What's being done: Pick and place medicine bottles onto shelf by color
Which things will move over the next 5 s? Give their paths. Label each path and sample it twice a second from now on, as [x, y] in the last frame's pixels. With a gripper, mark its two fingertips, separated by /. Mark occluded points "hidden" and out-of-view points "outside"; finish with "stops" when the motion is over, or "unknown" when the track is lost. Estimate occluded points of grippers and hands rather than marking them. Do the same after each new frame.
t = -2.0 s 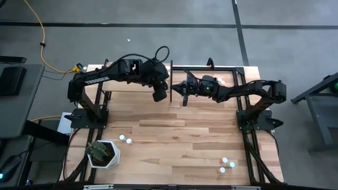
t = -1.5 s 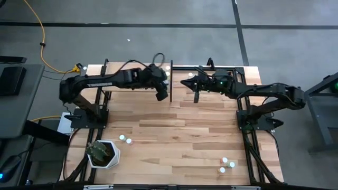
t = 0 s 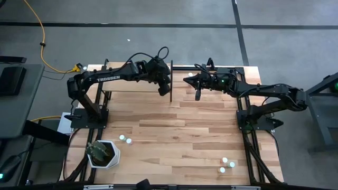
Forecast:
robot's left gripper: [168, 78]/[170, 82] [167, 77]/[169, 80] [167, 77]/[169, 80] [167, 77]/[169, 80] [167, 75]/[169, 82] [165, 73]/[168, 79] [159, 73]/[161, 81] [149, 89]/[150, 97] [149, 94]/[149, 102] stops
robot's right gripper: [183, 79]/[183, 79] [183, 79]/[183, 79] [183, 79]/[183, 79] [183, 79]/[183, 79] [183, 79]/[183, 79] [183, 79]/[183, 79] [184, 81]/[184, 81] [191, 84]/[191, 84] [199, 94]/[199, 94] [202, 94]/[202, 94] [200, 102]/[200, 99]

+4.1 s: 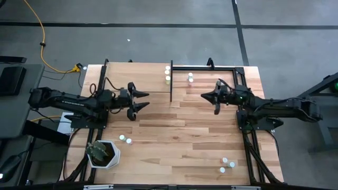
robot's right gripper: [201, 95]/[201, 95] [202, 94]/[202, 94] [200, 109]/[199, 103] [220, 143]/[224, 137] [228, 164]/[234, 158] [221, 176]/[228, 170] [218, 174]/[226, 169] stops

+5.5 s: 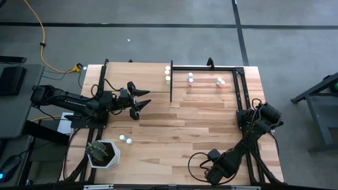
yellow medicine bottle with white cap: hidden hidden [184, 144] [176, 118] [170, 97] [169, 97] [167, 94] [166, 90] [164, 86] stops
robot's left gripper: [150, 92]/[151, 100] [150, 92]/[151, 100] [150, 92]/[151, 100] [151, 94]/[152, 102] [147, 87]/[150, 94] [151, 87]/[154, 94] [156, 81]/[160, 87] [160, 85]/[160, 85] [161, 87]/[161, 87] stops
robot's right gripper: [219, 171]/[222, 169] [219, 172]/[222, 170] [200, 156]/[202, 153] [175, 113]/[175, 109] [172, 91]/[173, 88] [172, 99]/[172, 95] [170, 91]/[170, 87] [169, 85]/[169, 82] stops

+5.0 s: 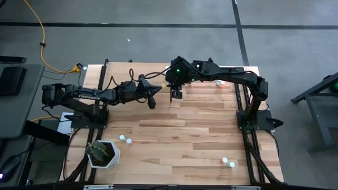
yellow medicine bottle with white cap: [165, 85] [165, 86] [163, 88] [162, 99] [160, 110] [159, 112] [158, 113] [158, 113] hidden hidden [158, 113]
robot's left gripper: [162, 87]/[162, 87] [161, 85]/[161, 85] [161, 86]/[161, 86] [162, 87]/[162, 87] [159, 84]/[159, 84] [155, 94]/[155, 94] [157, 99]/[157, 100] [158, 108]/[158, 116] [157, 108]/[156, 117] stops
robot's right gripper: [167, 86]/[167, 82] [168, 87]/[168, 84] [166, 87]/[166, 84] [164, 86]/[165, 82] [165, 86]/[165, 82] [174, 94]/[174, 91] [193, 98]/[193, 95] stops

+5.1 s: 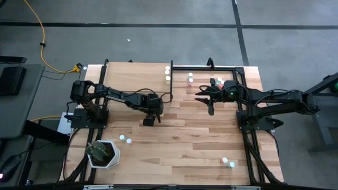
yellow medicine bottle with white cap: [158, 113] hidden hidden hidden [164, 110] [166, 104] [166, 101] [166, 99] [166, 94] [165, 82] [164, 82]
robot's left gripper: [156, 108]/[155, 116] [156, 109]/[155, 116] [156, 111]/[155, 115] [155, 113]/[155, 117] [162, 105]/[161, 110] [162, 101]/[162, 105] [162, 98]/[162, 103] [163, 98]/[162, 102] [163, 91]/[163, 95] [159, 77]/[160, 81] [160, 82]/[161, 86]
robot's right gripper: [194, 98]/[195, 95] [194, 98]/[195, 95] [195, 98]/[195, 95] [192, 102]/[191, 98] [180, 103]/[180, 99] [167, 99]/[167, 99] [164, 101]/[164, 101] [165, 99]/[165, 99] [168, 92]/[168, 92] [181, 83]/[181, 83] [173, 84]/[173, 84]

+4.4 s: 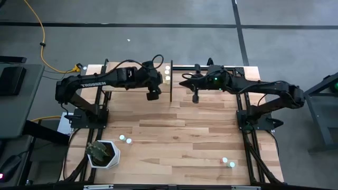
yellow medicine bottle with white cap: [165, 82] [164, 81] [164, 83] [166, 88] [166, 89] [166, 88] [166, 88] [166, 84] stops
robot's left gripper: [160, 78]/[160, 82] [160, 79]/[160, 83] [160, 80]/[160, 84] [161, 82]/[162, 86] [165, 81]/[165, 86] [167, 81]/[167, 85] [167, 85]/[167, 89] [168, 81]/[168, 85] [168, 80]/[168, 84] [168, 80]/[168, 84] [167, 77]/[167, 84]
robot's right gripper: [179, 83]/[179, 83] [176, 83]/[176, 83] [167, 86]/[167, 86] [167, 85]/[167, 85] [167, 87]/[167, 87] [167, 86]/[167, 86] [172, 83]/[172, 83] stops

